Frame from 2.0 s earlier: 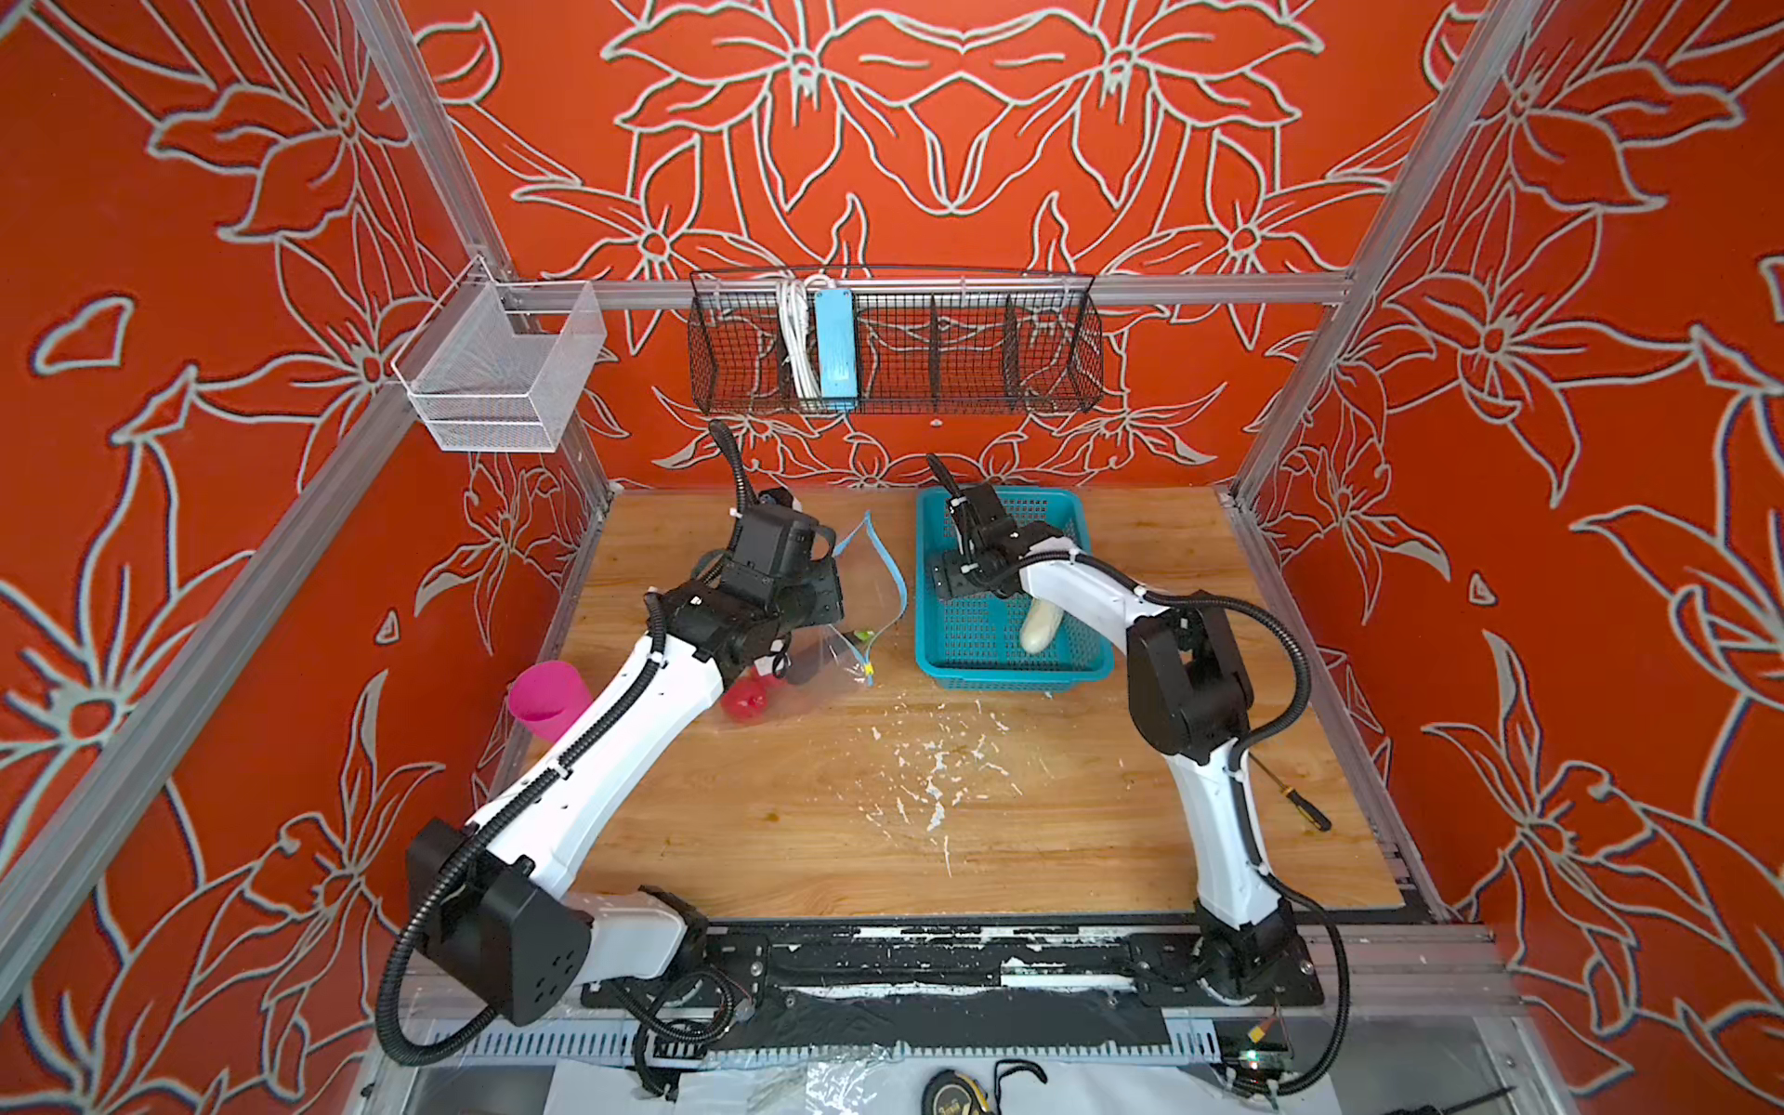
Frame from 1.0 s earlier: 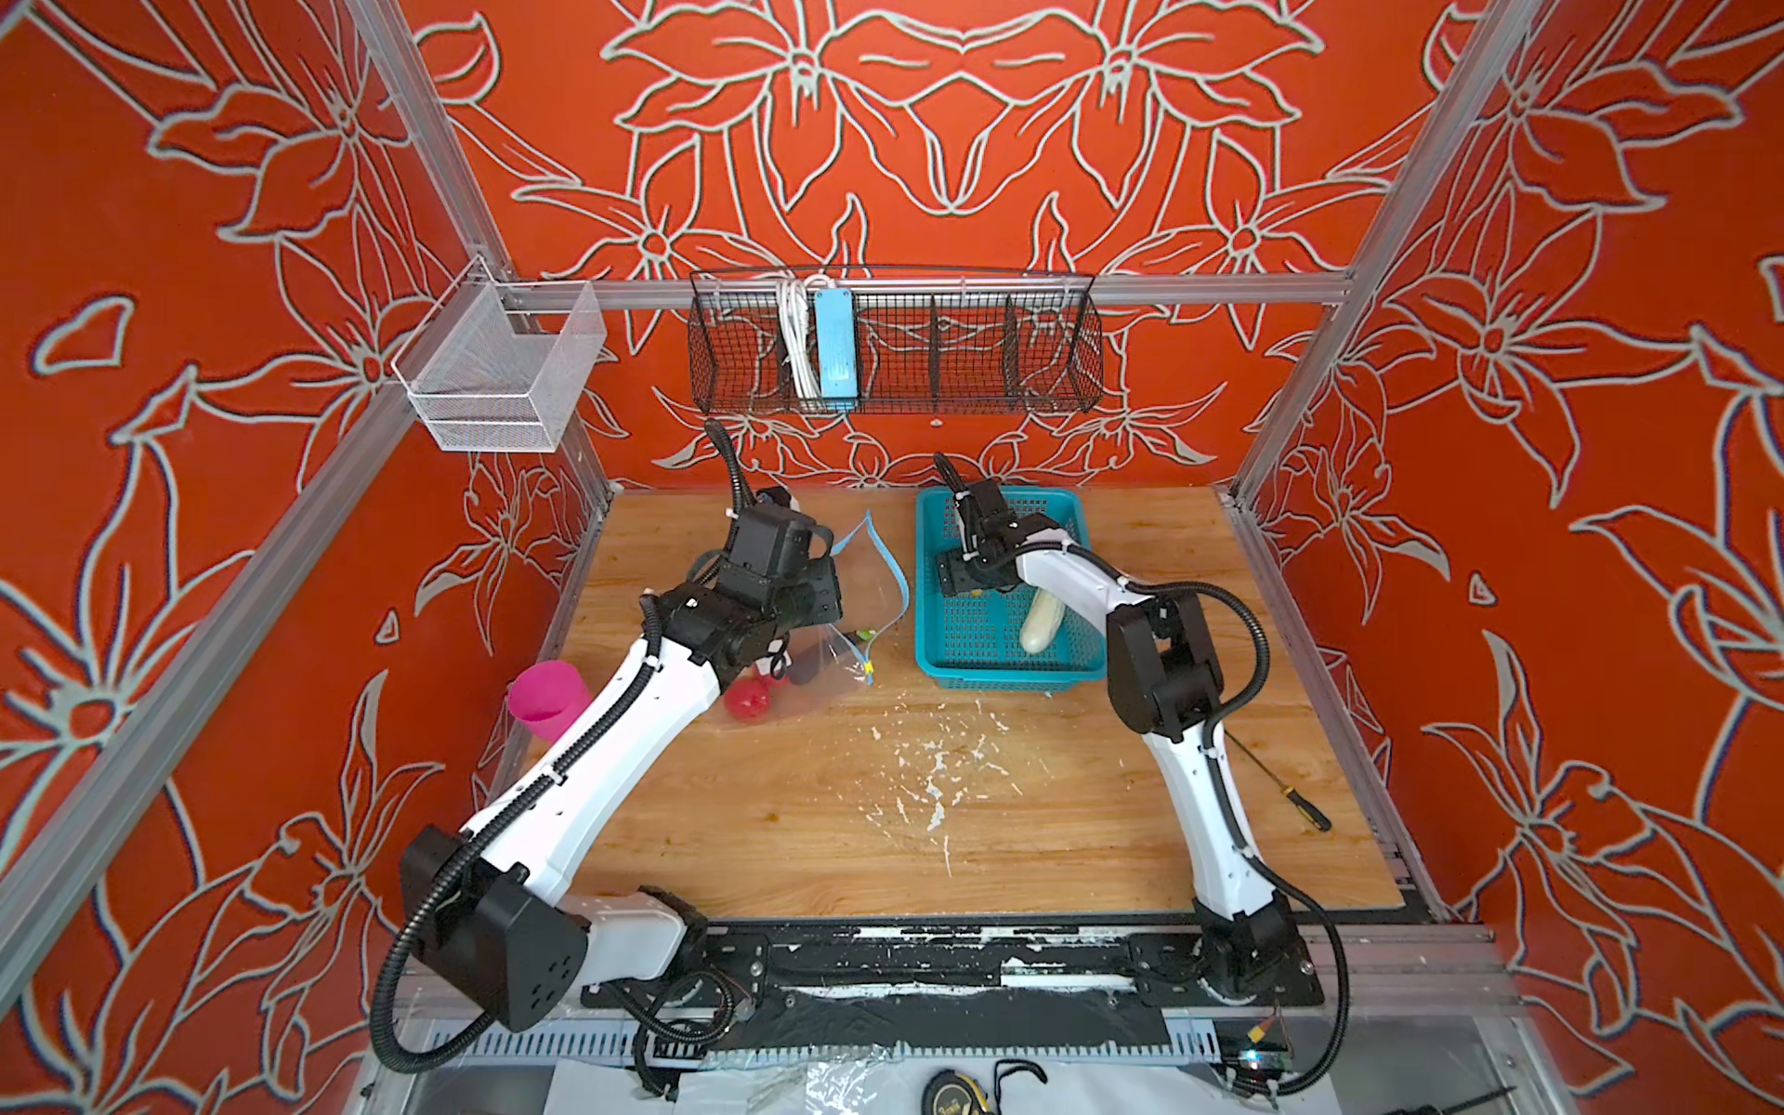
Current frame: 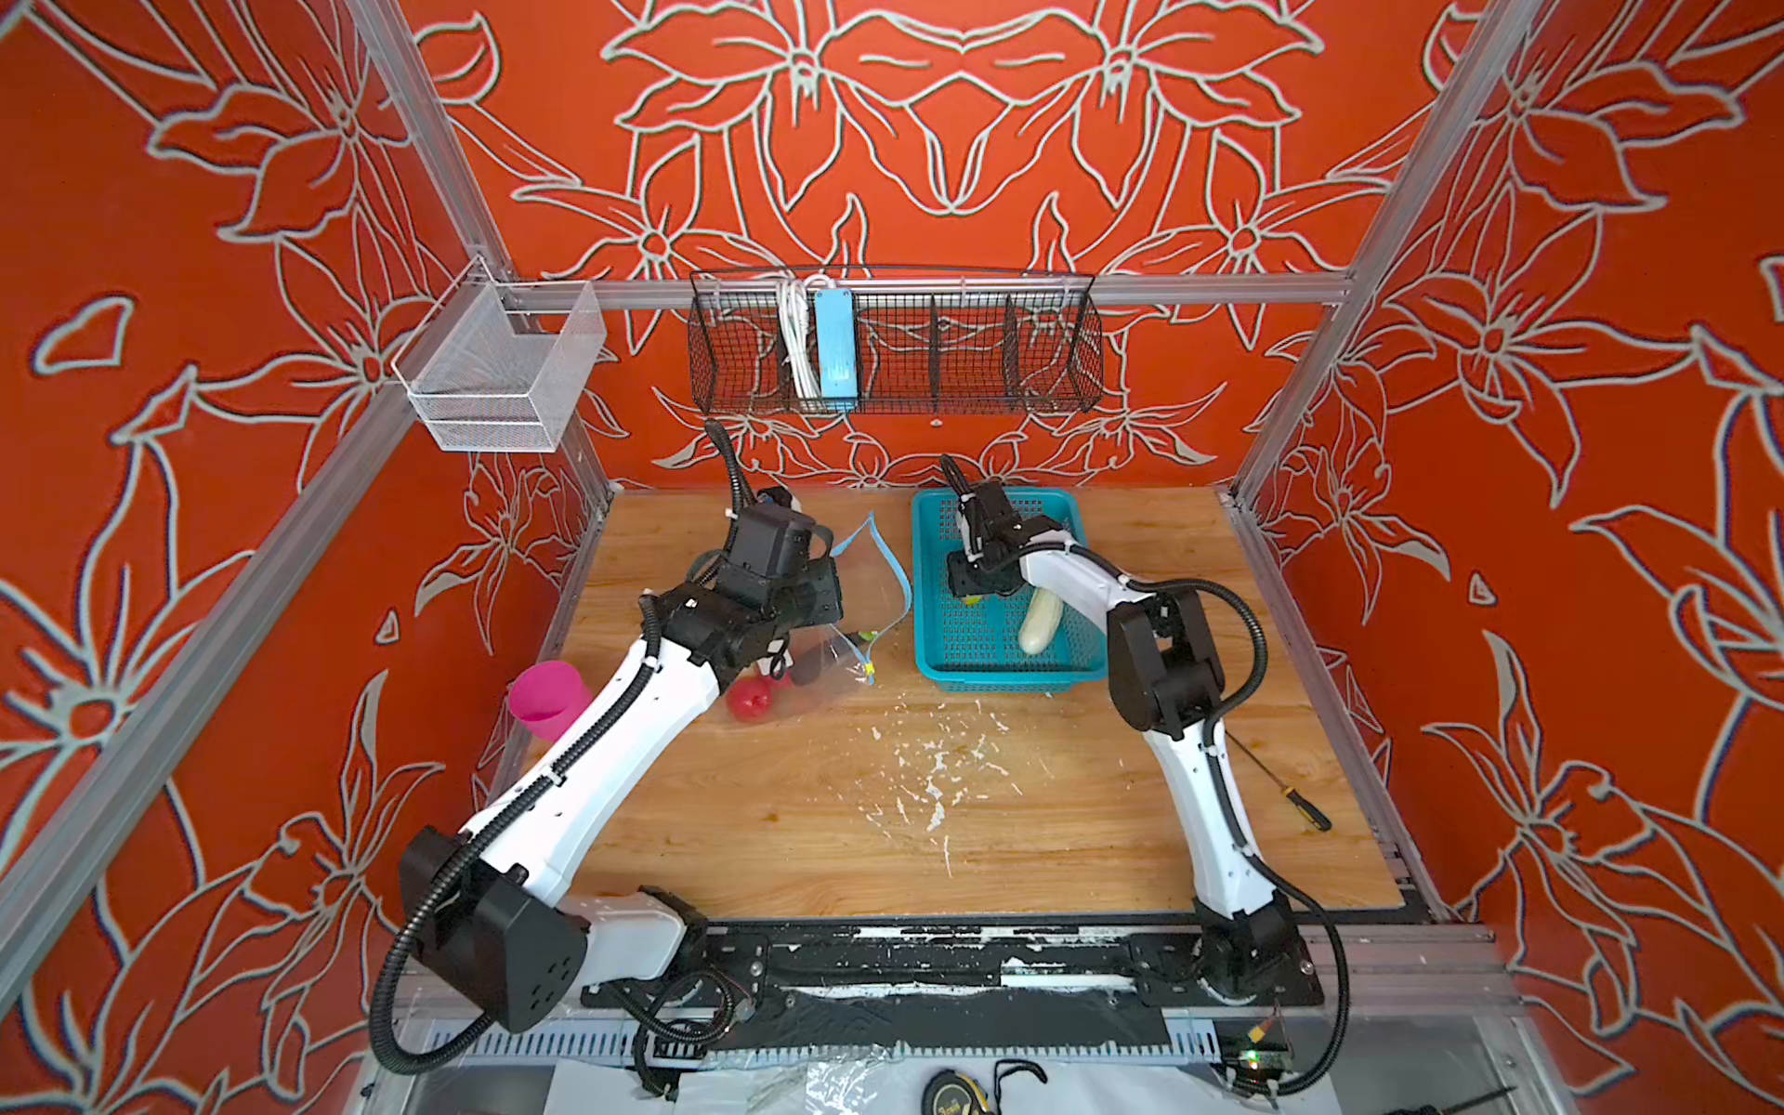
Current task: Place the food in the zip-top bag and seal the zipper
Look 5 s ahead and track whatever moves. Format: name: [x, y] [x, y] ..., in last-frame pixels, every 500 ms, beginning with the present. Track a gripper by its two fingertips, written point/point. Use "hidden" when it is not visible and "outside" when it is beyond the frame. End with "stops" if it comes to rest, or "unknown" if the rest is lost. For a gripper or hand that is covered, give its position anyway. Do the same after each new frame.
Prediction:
red and yellow mango: [970, 588] [973, 591] [973, 591] [977, 585] [985, 573] [990, 568] [977, 570] [940, 578] [903, 575] [875, 581] [861, 589]
right gripper: [953, 597]/[990, 591] [956, 599]/[990, 594] [956, 594]/[990, 594] [962, 584]/[988, 594] [969, 571]/[989, 587] [970, 565]/[993, 585] [954, 568]/[980, 589] [916, 578]/[944, 599] [881, 575]/[909, 597] [855, 581]/[881, 601] [846, 589]/[869, 607]

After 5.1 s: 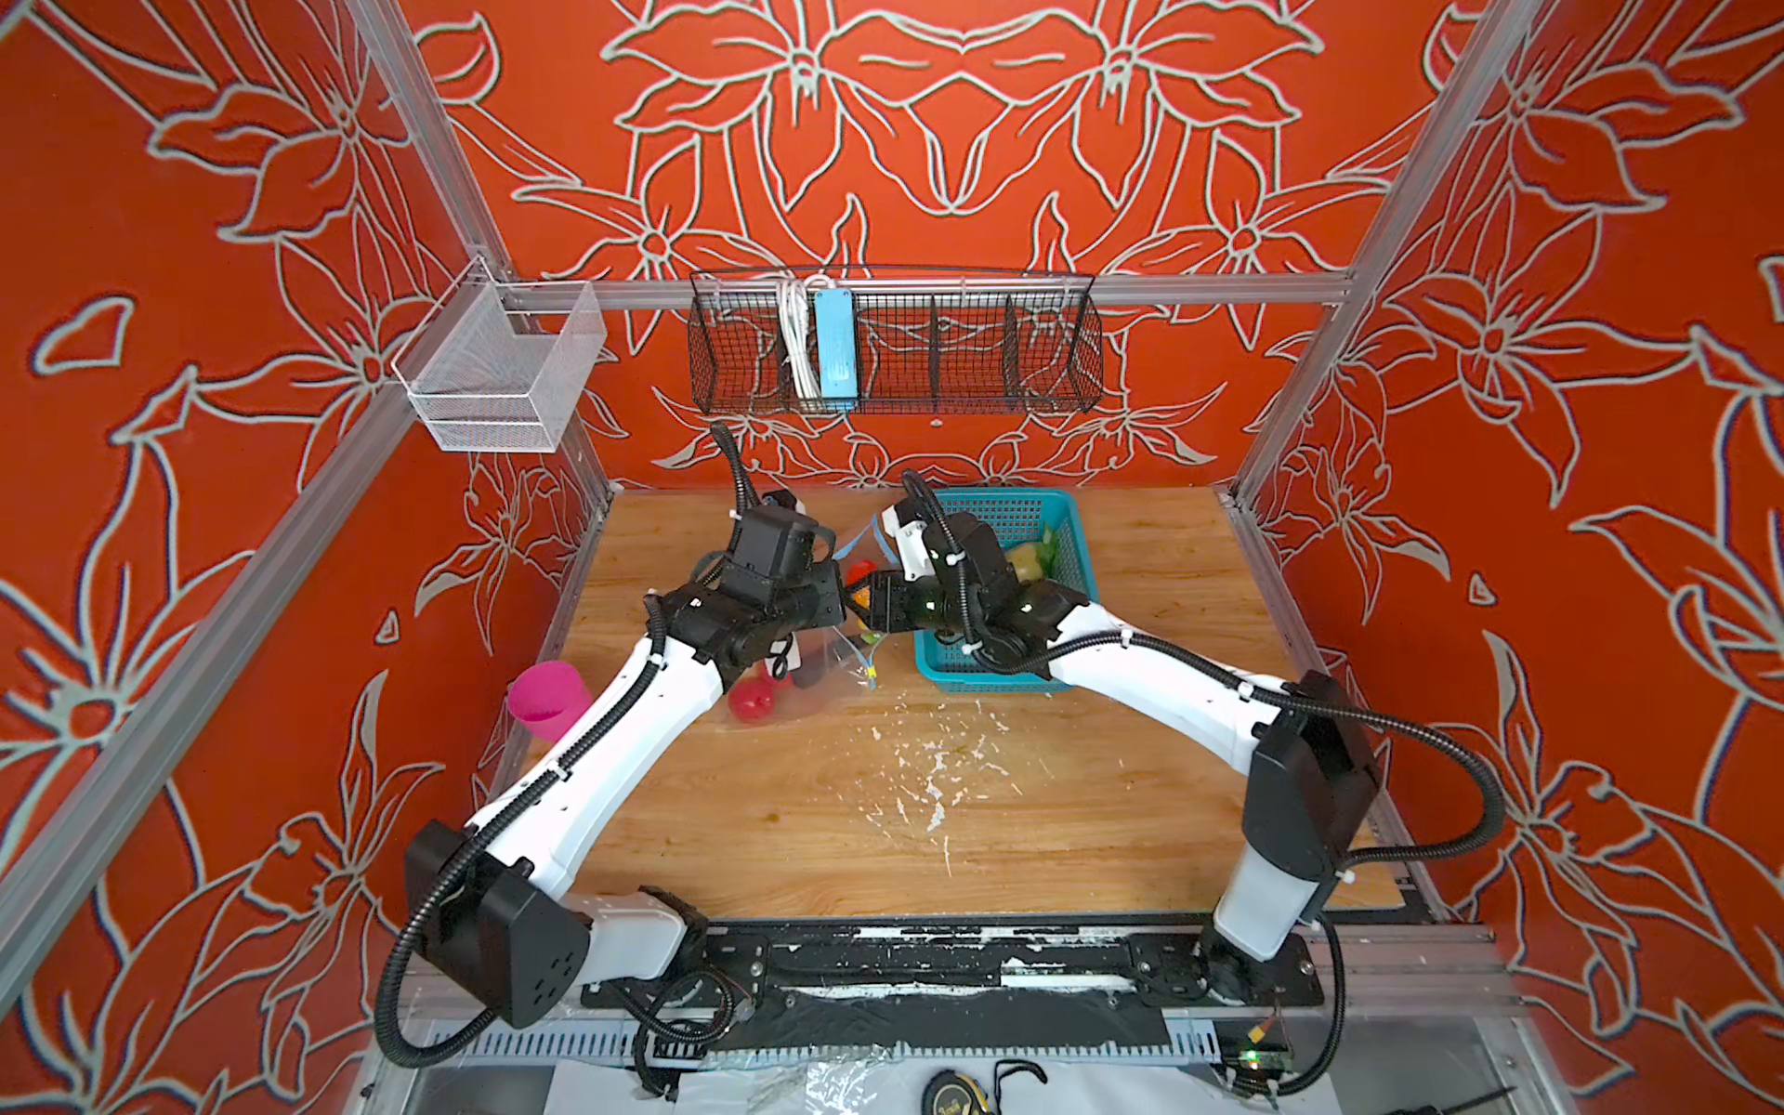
red and yellow mango: [859, 591] [836, 633] hidden hidden [775, 661] stops
right gripper: [845, 591]/[867, 608] [845, 583]/[859, 619] [848, 580]/[861, 619] [881, 583]/[900, 622] [964, 597]/[970, 636] [984, 597]/[995, 630] [978, 580]/[1015, 607] [976, 561]/[1026, 594] stops

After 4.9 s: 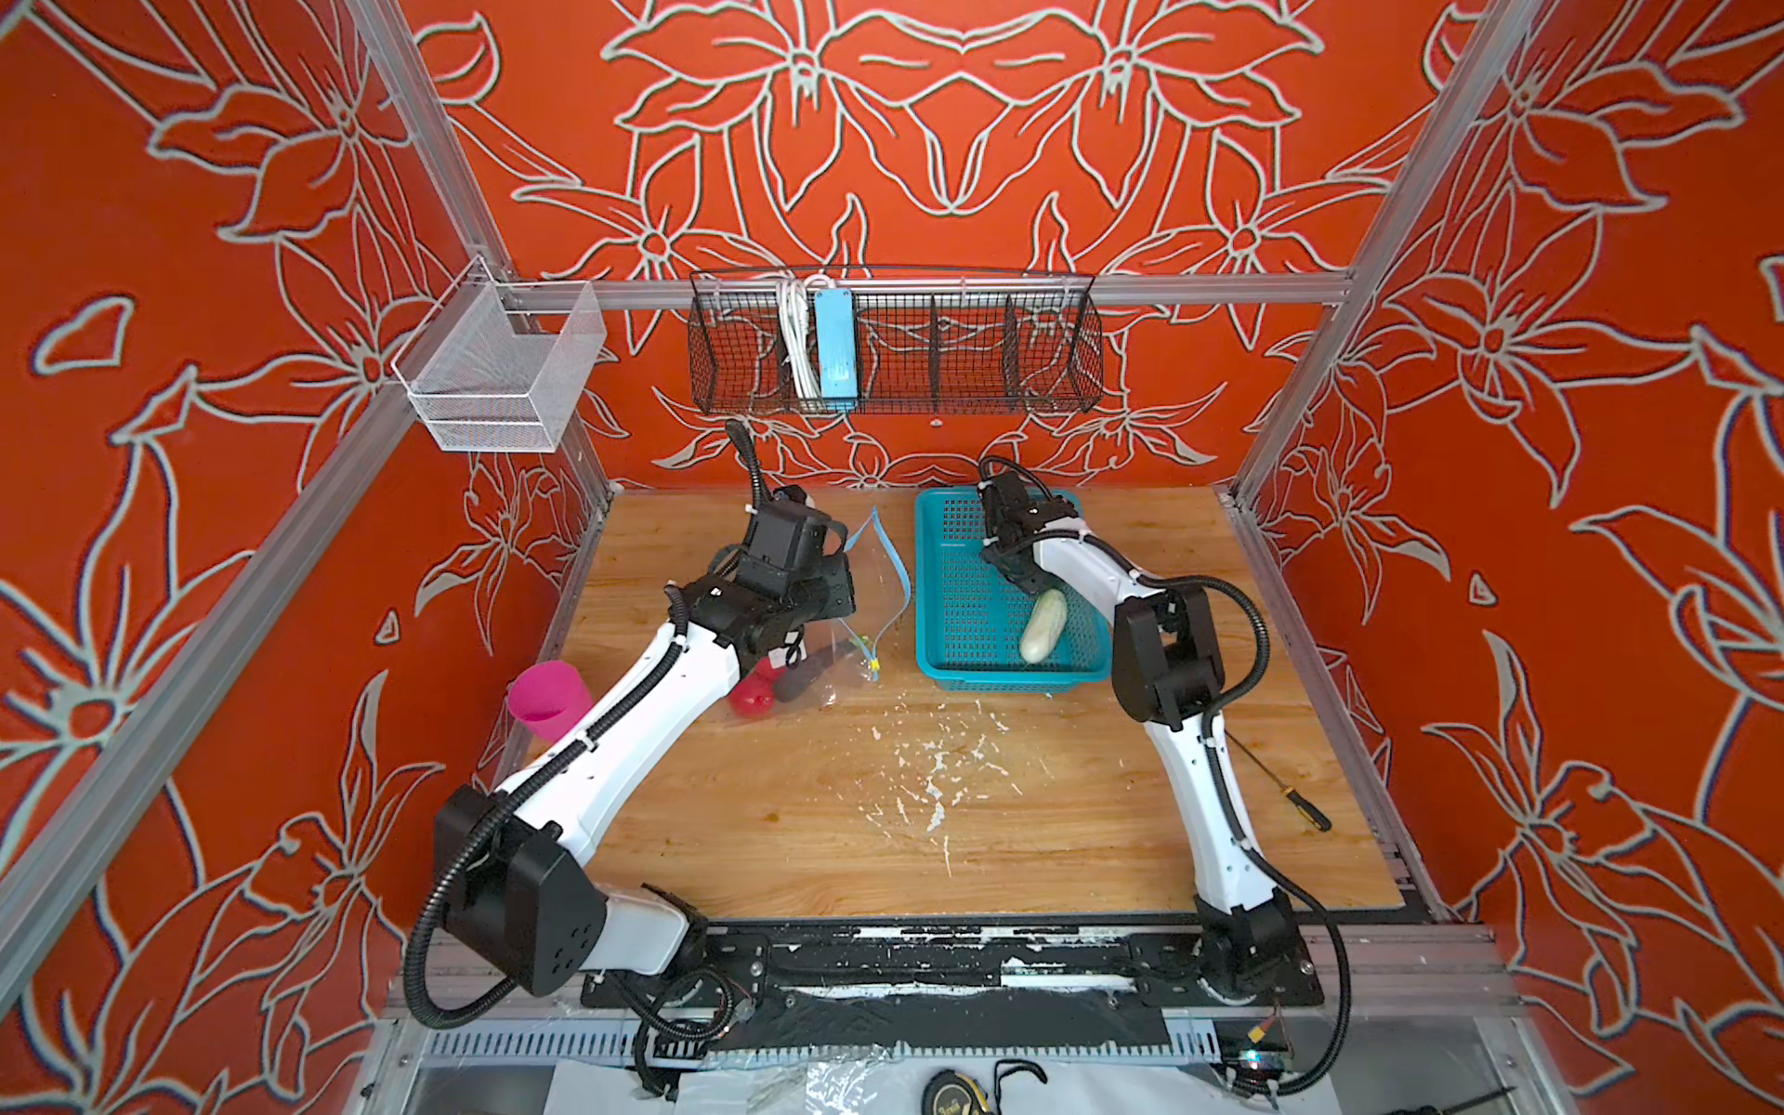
right gripper: [987, 557]/[1031, 591] [984, 563]/[1029, 594] [967, 563]/[1015, 588] [965, 542]/[1012, 567] [959, 541]/[1014, 542] [977, 567]/[1028, 559] [974, 576]/[1026, 568] [978, 575]/[1023, 569] [981, 574]/[1020, 571] [973, 540]/[1007, 556] [975, 546]/[1004, 565]

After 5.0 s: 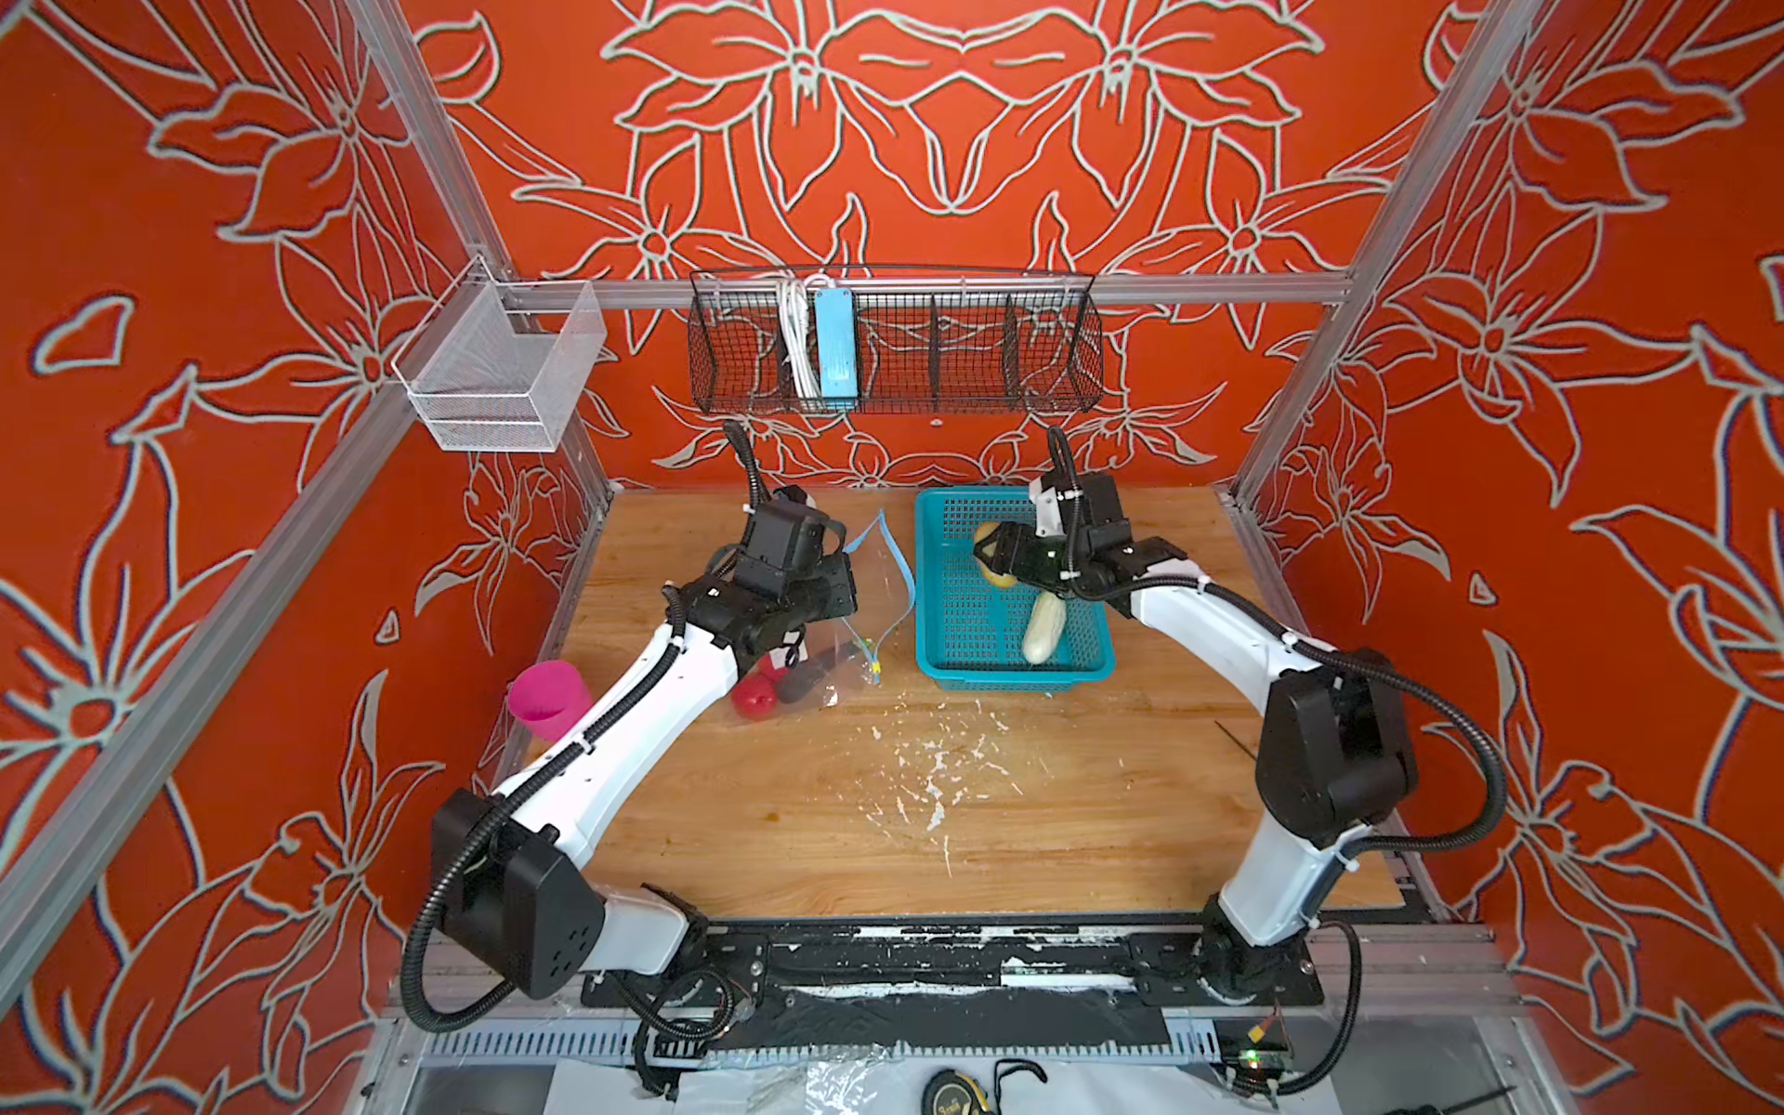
yellow-brown potato: [992, 552] [962, 542] [922, 548] [887, 563] [871, 581] [864, 597] hidden hidden [797, 658] stops
right gripper: [976, 546]/[1003, 566] [945, 543]/[976, 565] [903, 554]/[934, 576] [871, 571]/[898, 592] [857, 587]/[880, 607] [850, 594]/[870, 616] [842, 591]/[856, 619] [831, 580]/[842, 622] [835, 583]/[855, 622] [861, 587]/[887, 629] [900, 591]/[918, 634]

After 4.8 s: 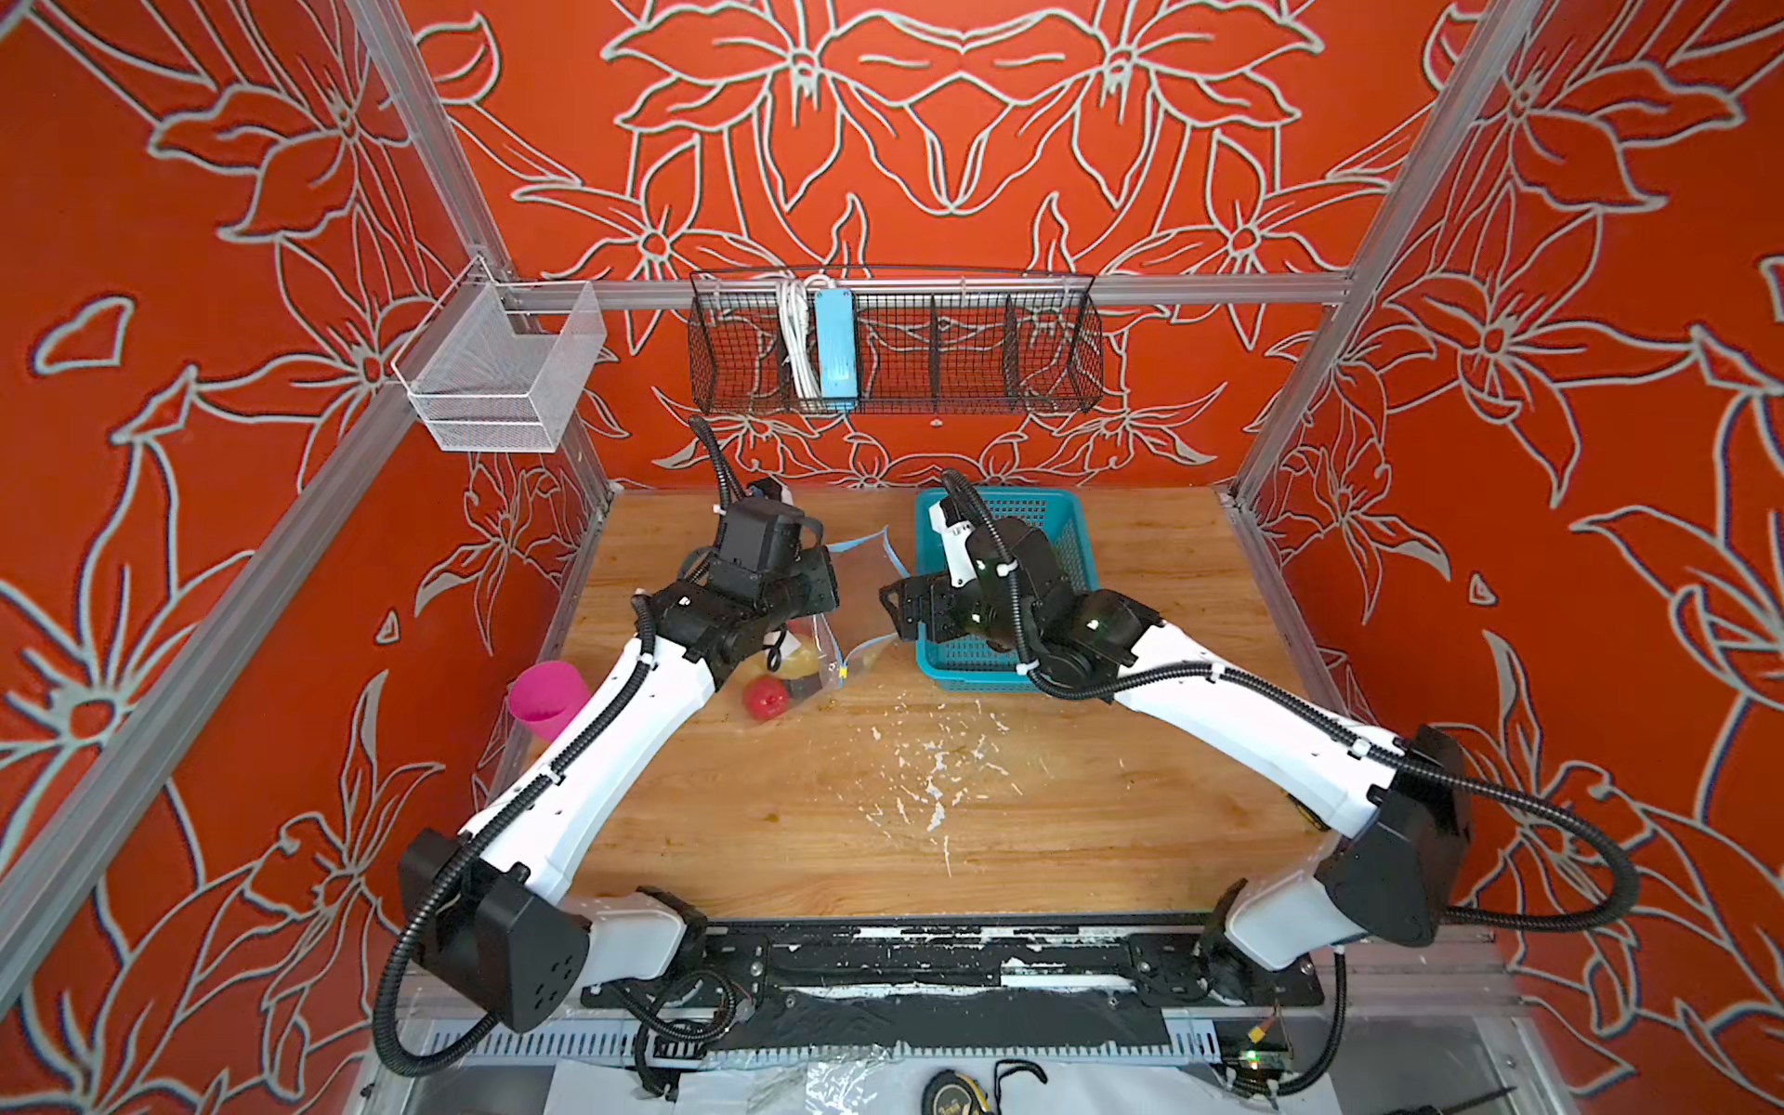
white radish with green leaves: hidden hidden hidden [1048, 608] [1048, 608] [1048, 608] [1048, 608] [1026, 602] [1015, 596] [1010, 583] [999, 556]
right gripper: [881, 591]/[903, 636] [923, 591]/[935, 633] [956, 595]/[968, 631] [985, 598]/[1003, 628] [993, 596]/[1035, 620] [1000, 601]/[1062, 621] [1000, 603]/[1060, 619] [993, 601]/[1043, 615] [991, 598]/[1033, 610] [996, 586]/[1025, 600] [990, 561]/[1013, 579]

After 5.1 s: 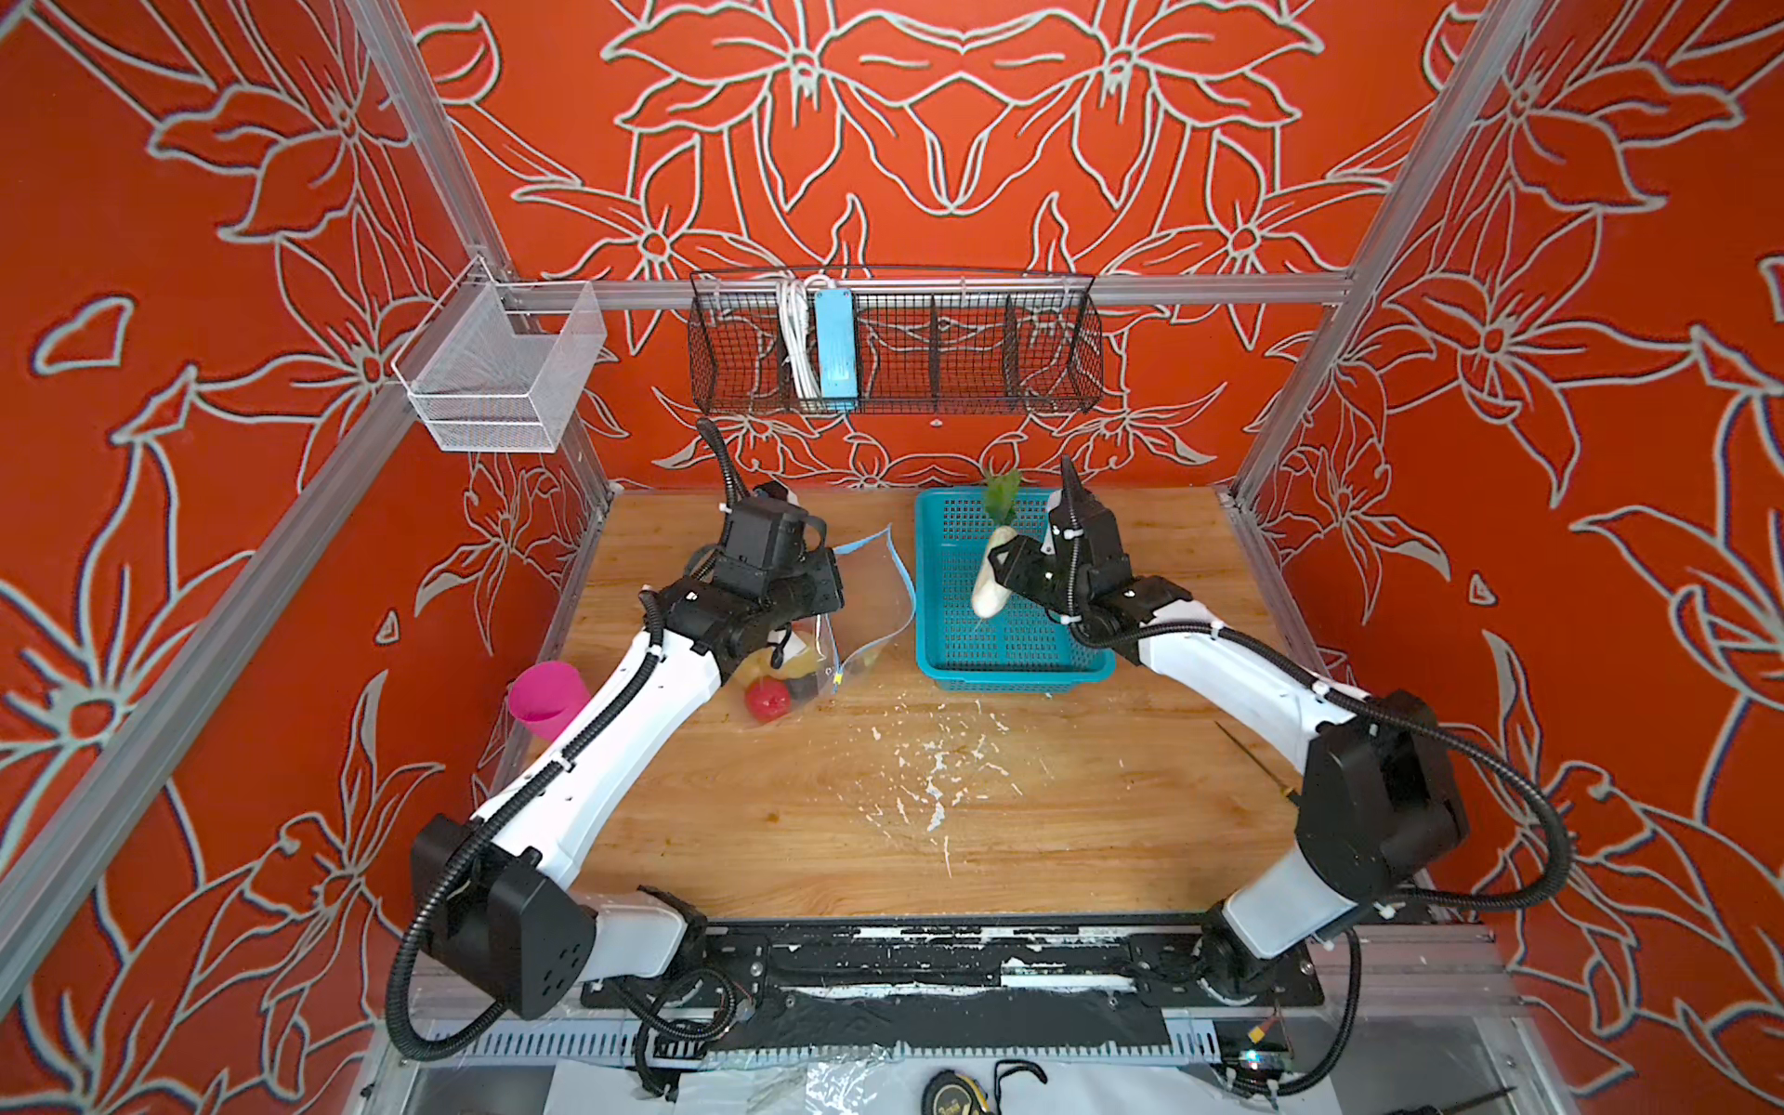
white radish with green leaves: [995, 549] [945, 518] [920, 515] [894, 511] [867, 534] [854, 550] [855, 594] [858, 608] stops
right gripper: [987, 555]/[1009, 574] [939, 532]/[962, 566] [915, 534]/[938, 567] [891, 535]/[914, 568] [862, 559]/[888, 589] [849, 576]/[875, 604] [847, 594]/[873, 633] [854, 577]/[877, 628] [858, 567]/[871, 615] [847, 566]/[852, 608] [835, 564]/[840, 606]

